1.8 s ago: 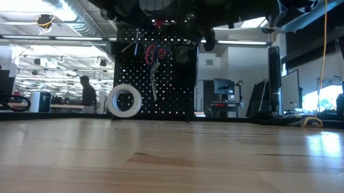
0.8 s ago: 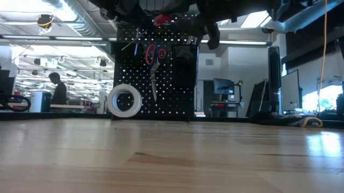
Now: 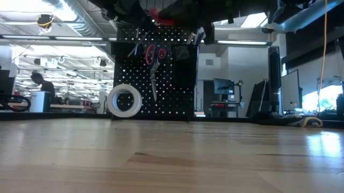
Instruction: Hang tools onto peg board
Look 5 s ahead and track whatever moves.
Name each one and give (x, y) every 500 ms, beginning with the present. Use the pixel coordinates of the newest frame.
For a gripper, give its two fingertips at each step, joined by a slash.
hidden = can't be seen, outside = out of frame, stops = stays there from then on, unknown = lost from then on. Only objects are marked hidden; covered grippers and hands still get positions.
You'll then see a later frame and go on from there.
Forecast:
red T-handle hex key: (150, 31) (149, 29) hidden (198, 2) (194, 19) (189, 36) (188, 41) (189, 46) (191, 54) stops
robot's left gripper: (154, 27)/(154, 27) (148, 23)/(150, 22) (100, 15)/(100, 11) (94, 40)/(95, 38) (93, 41)/(93, 39) (93, 41)/(94, 39) (93, 41)/(94, 39) (93, 41)/(94, 39) (93, 41)/(94, 39) (95, 39)/(95, 36) (124, 33)/(119, 27)
robot's right gripper: (160, 17)/(163, 21) (158, 9)/(160, 12) outside outside (194, 9)/(196, 10) (191, 19)/(194, 20) (189, 26)/(191, 27) (188, 26)/(194, 28) (192, 4)/(199, 8) outside outside

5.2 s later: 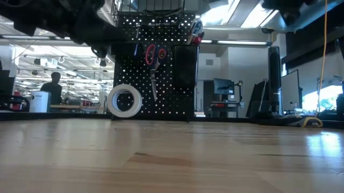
robot's left gripper: (125, 38)/(123, 36) (105, 26)/(105, 26) (101, 39)/(100, 38) (100, 44)/(100, 44) (87, 33)/(87, 33) (84, 38)/(84, 37) stops
robot's right gripper: outside/(261, 3) (277, 22)/(276, 22) (270, 47)/(270, 47) (268, 52)/(268, 52) (274, 46)/(273, 47) (278, 42)/(277, 42) (278, 42)/(277, 42) (278, 42)/(277, 42) (269, 51)/(268, 51) stops

